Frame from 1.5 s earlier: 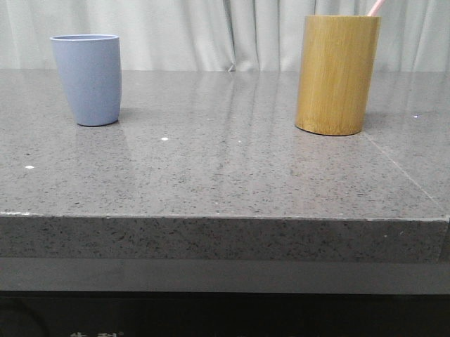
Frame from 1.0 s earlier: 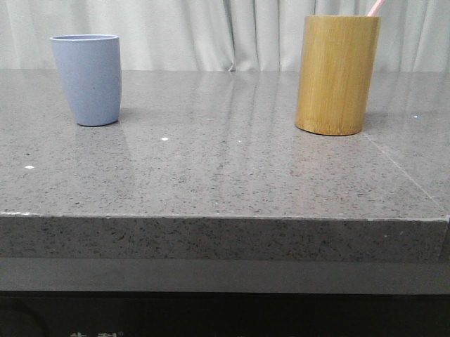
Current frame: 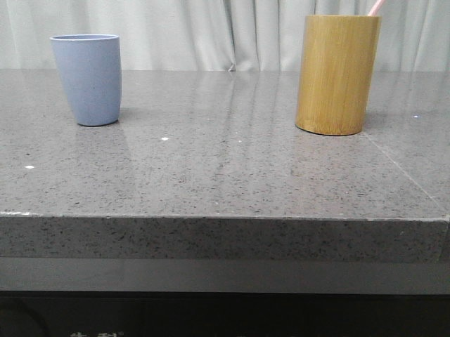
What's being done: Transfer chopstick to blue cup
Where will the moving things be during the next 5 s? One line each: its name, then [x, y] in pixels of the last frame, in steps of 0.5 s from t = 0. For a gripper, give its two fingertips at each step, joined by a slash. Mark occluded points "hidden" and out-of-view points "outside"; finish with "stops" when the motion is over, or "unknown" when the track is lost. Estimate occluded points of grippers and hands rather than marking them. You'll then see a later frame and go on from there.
blue cup: [89, 79] [89, 79] [89, 79] [89, 79] [89, 79] [89, 79] [89, 78] [90, 78] [115, 76] [168, 77] [200, 79]
black gripper: outside outside outside outside outside [36, 34]/[84, 35] [43, 42]/[79, 42] [55, 54]/[72, 54] [86, 57]/[96, 57] [140, 57]/[151, 58] [174, 59]/[185, 60]

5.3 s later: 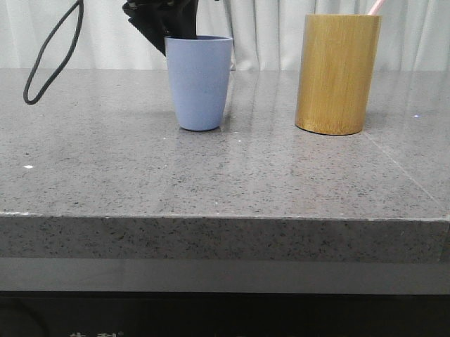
pink chopstick: [373, 13] [373, 13] [373, 13] [373, 13] [373, 13] [373, 13] [373, 11] [373, 8] hidden [203, 6] [202, 12]
black gripper: [171, 60]/[190, 61] [157, 36]/[195, 40] outside outside outside outside outside outside outside outside outside

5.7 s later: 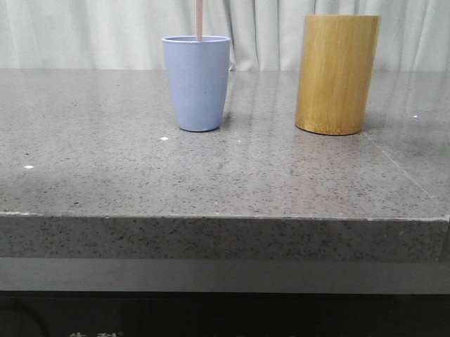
pink chopstick: [200, 20] [190, 24] stops

